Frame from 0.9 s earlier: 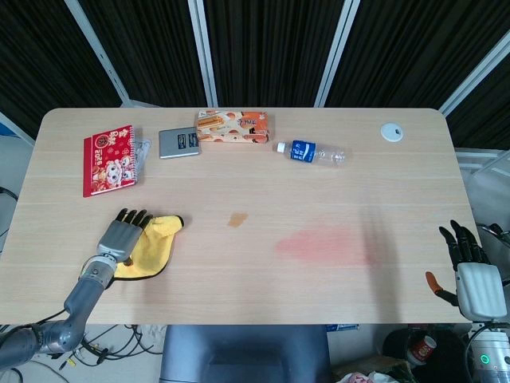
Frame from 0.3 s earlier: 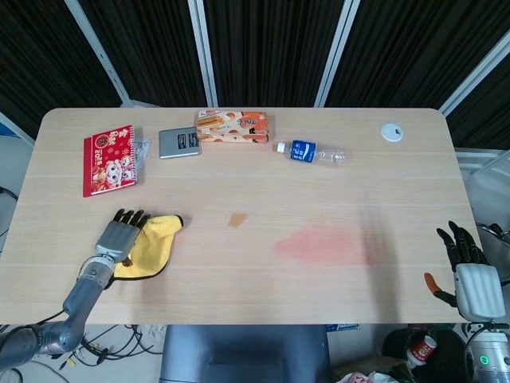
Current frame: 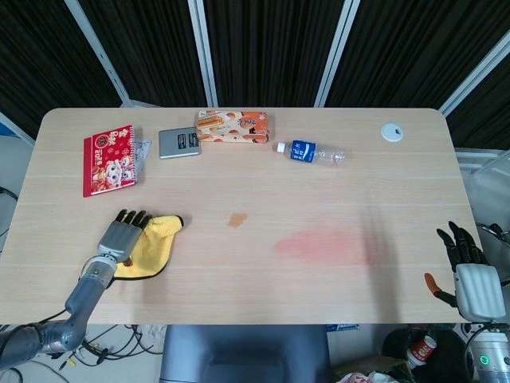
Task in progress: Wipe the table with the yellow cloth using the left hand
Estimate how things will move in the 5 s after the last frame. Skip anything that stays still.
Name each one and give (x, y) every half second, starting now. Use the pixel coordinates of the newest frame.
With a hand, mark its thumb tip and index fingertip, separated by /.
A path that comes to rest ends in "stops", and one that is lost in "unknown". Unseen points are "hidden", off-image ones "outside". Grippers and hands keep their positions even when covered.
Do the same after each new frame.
yellow cloth: (143, 247) (143, 246) (155, 239) (198, 226) (233, 225) (240, 221) (219, 207) (217, 206) (236, 218) (221, 212) (211, 208)
left robot hand: (129, 261)/(151, 215) (130, 258)/(150, 223) (142, 250)/(157, 226) (183, 237)/(198, 211) (220, 234)/(236, 210) (230, 230)/(245, 209) (206, 216)/(219, 196) (207, 217)/(219, 199) (228, 229)/(240, 212) (208, 220)/(220, 202) (200, 219)/(212, 200)

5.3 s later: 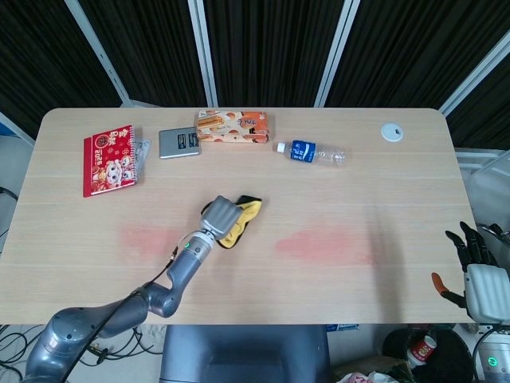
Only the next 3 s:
yellow cloth: (232, 219) (255, 230) (231, 214) (187, 198) (147, 192) (149, 209) (148, 211)
left robot hand: (227, 231)/(241, 215) (253, 243)/(267, 227) (225, 224)/(238, 206) (175, 207)/(187, 184) (134, 204)/(145, 175) (128, 220)/(138, 168) (100, 251)/(102, 195)

